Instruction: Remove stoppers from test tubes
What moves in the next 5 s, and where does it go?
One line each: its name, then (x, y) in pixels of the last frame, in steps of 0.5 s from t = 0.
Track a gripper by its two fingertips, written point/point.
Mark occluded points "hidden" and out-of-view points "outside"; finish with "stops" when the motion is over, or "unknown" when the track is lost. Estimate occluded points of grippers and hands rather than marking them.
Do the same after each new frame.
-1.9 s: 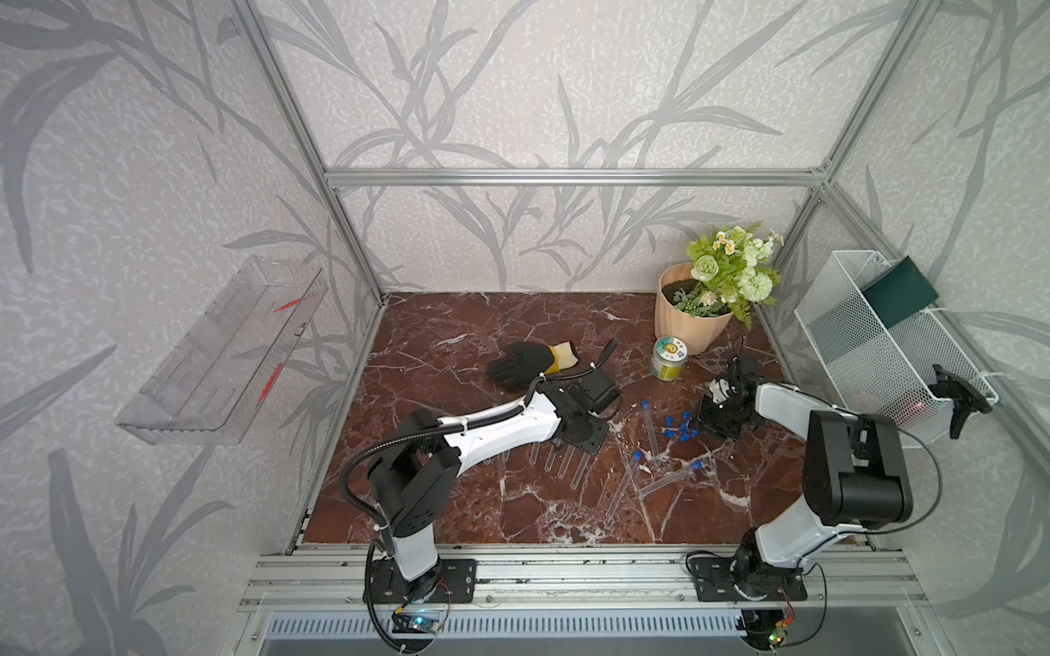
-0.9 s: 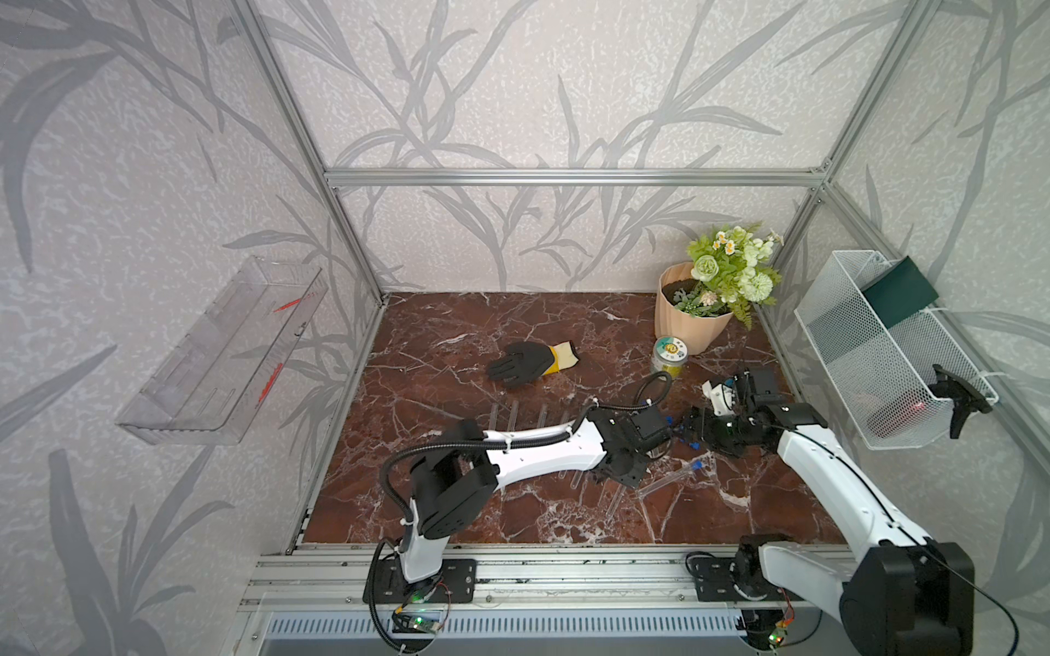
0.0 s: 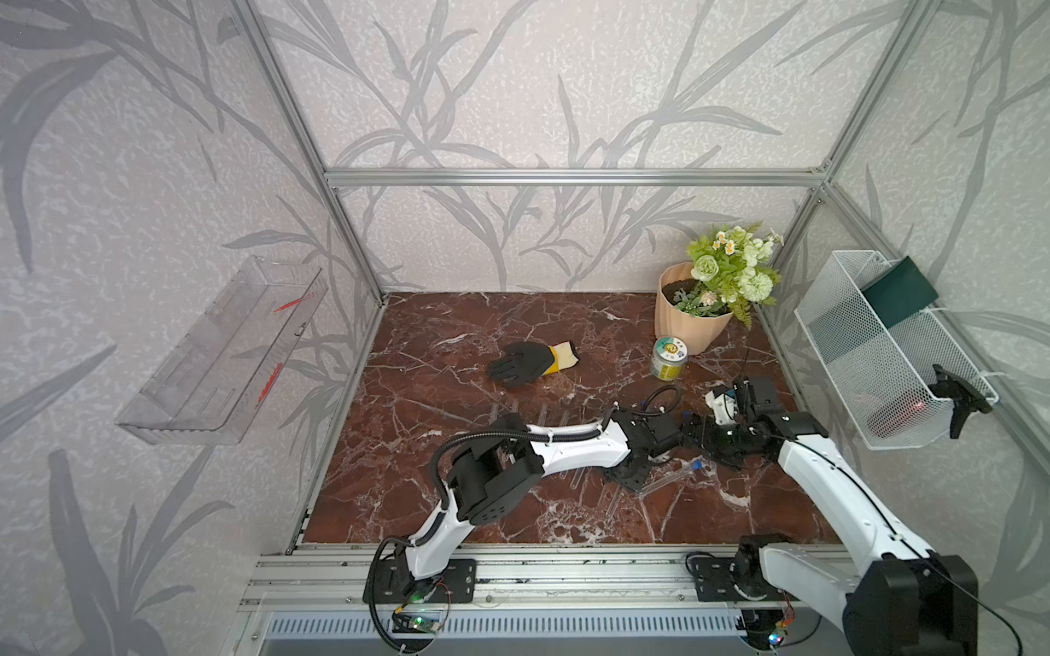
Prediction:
clear test tube: (623, 487) (623, 487) (618, 482) (612, 467) (609, 465) (609, 465) (609, 464) (609, 462) (609, 461) stops
left gripper: (623, 482)/(635, 487) (623, 482)/(631, 486) (616, 481)/(622, 484) (607, 470)/(614, 473) (604, 470)/(611, 473) (604, 470)/(610, 473) (604, 469)/(610, 472) (604, 467)/(610, 471) stops
right gripper: (678, 425)/(684, 443) (685, 426)/(691, 444) (678, 430)/(685, 447) (650, 430)/(658, 445) (631, 422)/(636, 437) (628, 420)/(631, 432) (628, 420)/(630, 430) (628, 420)/(630, 426) (628, 418)/(630, 425) stops

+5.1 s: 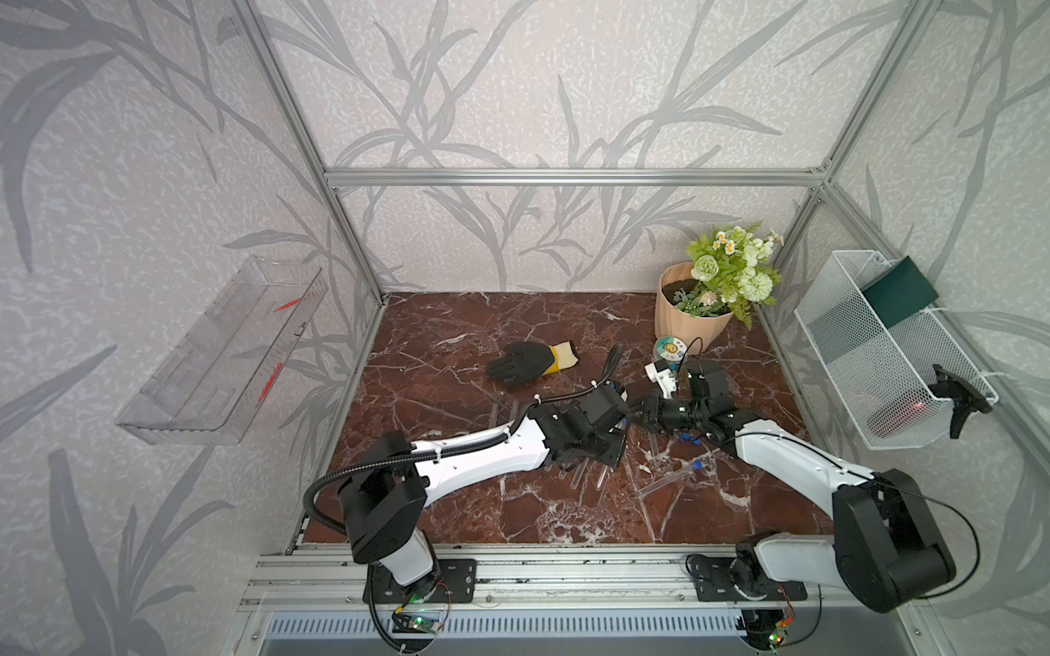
clear test tube: (612, 454) (610, 455) (609, 457) (607, 461) (601, 473) stops
blue stopper: (632, 413) (630, 405) (638, 403) (653, 405) (673, 411) (676, 413) (687, 421) (698, 428) stops
right gripper: (630, 410)/(632, 417) (629, 401)/(630, 407) (637, 398)/(639, 404) (653, 401)/(654, 407) (671, 408)/(673, 414) (674, 410)/(676, 416) (685, 418)/(688, 424) (697, 423)/(700, 429) (702, 428)/(707, 433) stops

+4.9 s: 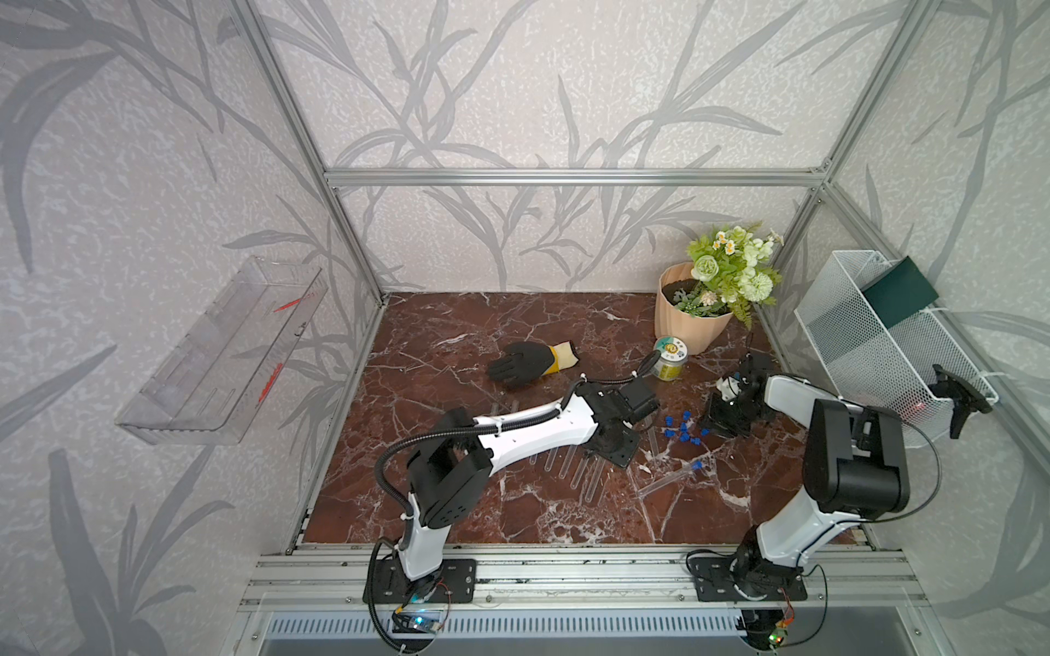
clear test tube: (650, 430) (650, 430) (650, 430) (650, 430) (650, 430) (650, 430) hidden hidden (627, 436) stops
left gripper: (612, 459)/(628, 467) (627, 444)/(643, 453) (638, 440)/(655, 446) (645, 438)/(663, 443) (647, 439)/(662, 444) (648, 440)/(658, 443) (638, 444)/(646, 448) (628, 443)/(636, 446) (625, 431)/(633, 435) (624, 432)/(632, 436) (620, 438)/(628, 441)
right gripper: (699, 423)/(709, 435) (694, 405)/(707, 417) (695, 407)/(708, 421) (697, 408)/(709, 423) (703, 408)/(714, 422) (708, 407)/(718, 421) (709, 404)/(718, 419) (709, 401)/(717, 417) (709, 400)/(717, 417) (704, 400)/(712, 417) (681, 402)/(690, 417)

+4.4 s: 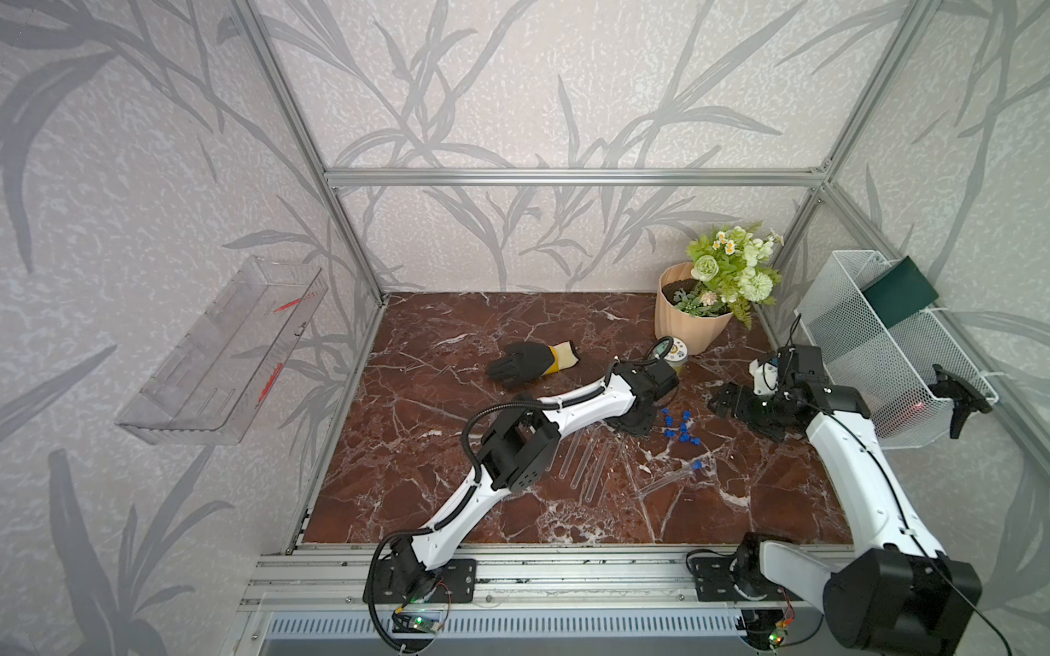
left gripper: (625, 431)/(633, 435) (621, 437)/(629, 440) (617, 442)/(624, 445) (614, 448)/(620, 451) stops
right gripper: (709, 400)/(717, 417) (686, 401)/(694, 417) (663, 403)/(671, 418) (643, 403)/(651, 418) (638, 405)/(643, 420) (640, 406)/(643, 418) stops

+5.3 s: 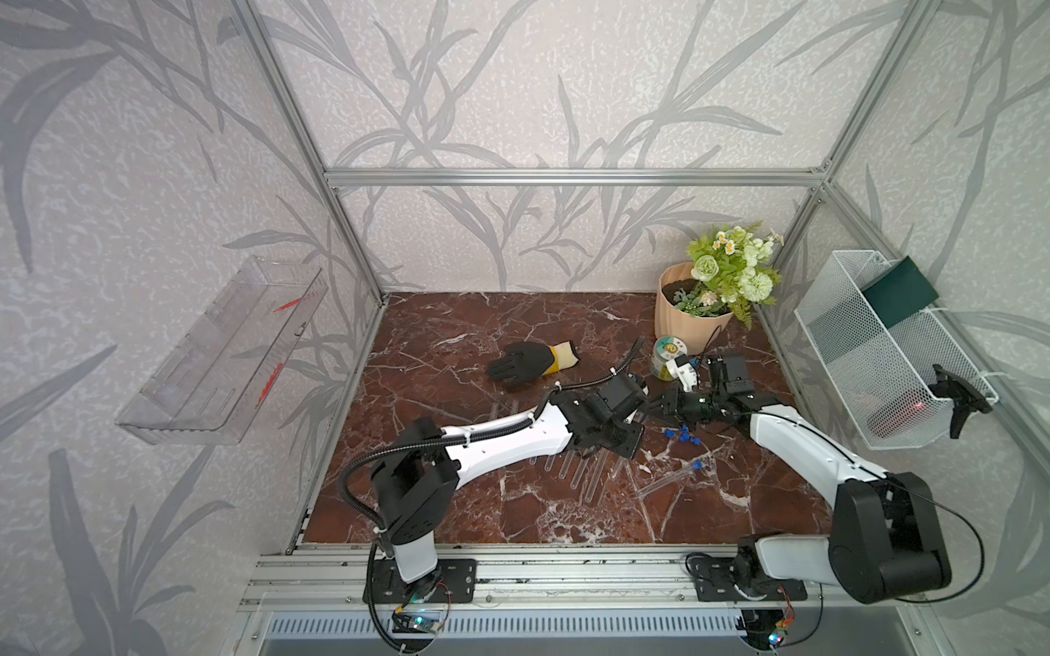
clear test tube: (628, 441) (630, 440) (631, 440) (632, 440) (630, 444) (625, 456) (620, 469) (612, 484) stops
blue stopper: (646, 407) (648, 405) (650, 404) (651, 403) (653, 400) (656, 395) hidden (604, 543) stops
left gripper: (620, 451)/(627, 454) (622, 450)/(628, 454) (623, 450)/(629, 453) (623, 449)/(630, 453) (623, 454)/(629, 457) (620, 466)/(627, 469) (619, 474)/(625, 477) (615, 477)/(622, 481) (612, 479)/(620, 482) (612, 479)/(627, 486) (628, 482)/(642, 489)
right gripper: (645, 403)/(646, 410) (647, 401)/(648, 408) (649, 399)/(650, 406) (650, 398)/(651, 404) (651, 395)/(653, 401) (655, 389)/(656, 395) (684, 405)/(691, 415) (687, 408)/(697, 421) stops

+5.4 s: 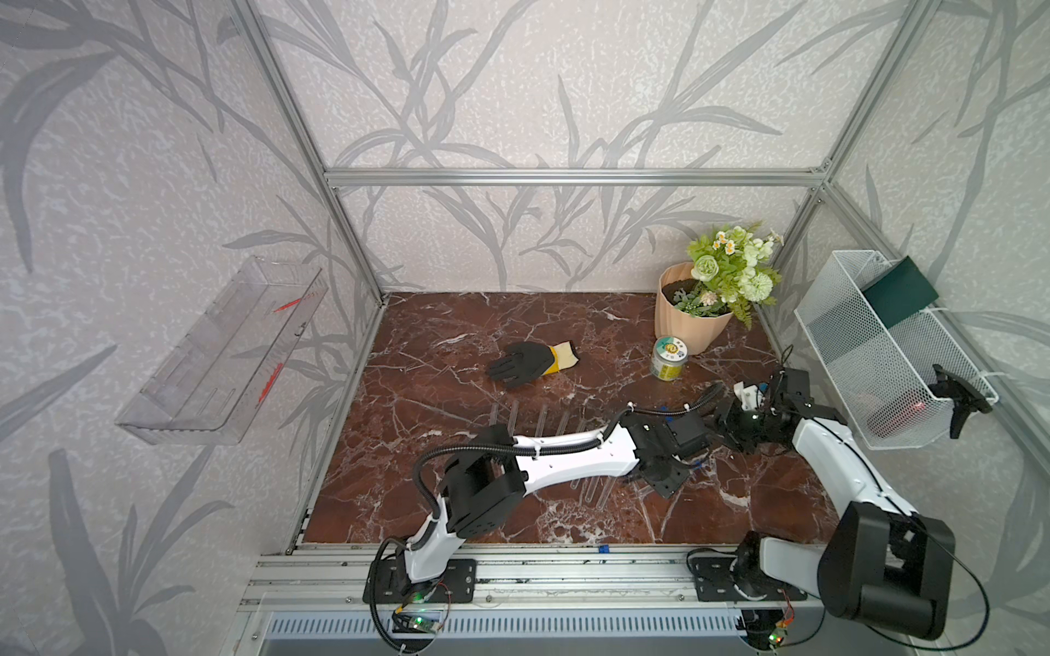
clear test tube: (666, 481) (666, 481) (666, 481) (666, 481) (666, 481) (663, 479) (650, 469) (637, 457) (623, 444) stops
blue stopper: (697, 466) (697, 466) hidden hidden hidden hidden (673, 451) (656, 432) (640, 413) stops
left gripper: (660, 487)/(673, 495) (663, 489)/(675, 499) (666, 489)/(677, 500) (668, 489)/(676, 499) (667, 490)/(674, 497) (660, 489)/(667, 495) (640, 482)/(646, 487) (628, 470)/(634, 474) (615, 458)/(622, 461) stops
right gripper: (705, 417)/(719, 436) (710, 421)/(726, 447) (714, 425)/(732, 454) (715, 426)/(735, 456) (717, 423)/(736, 453) (719, 417)/(737, 444) (707, 408)/(722, 435) (676, 405)/(687, 427) (645, 402)/(653, 420) (641, 405)/(647, 421) (639, 406)/(644, 420)

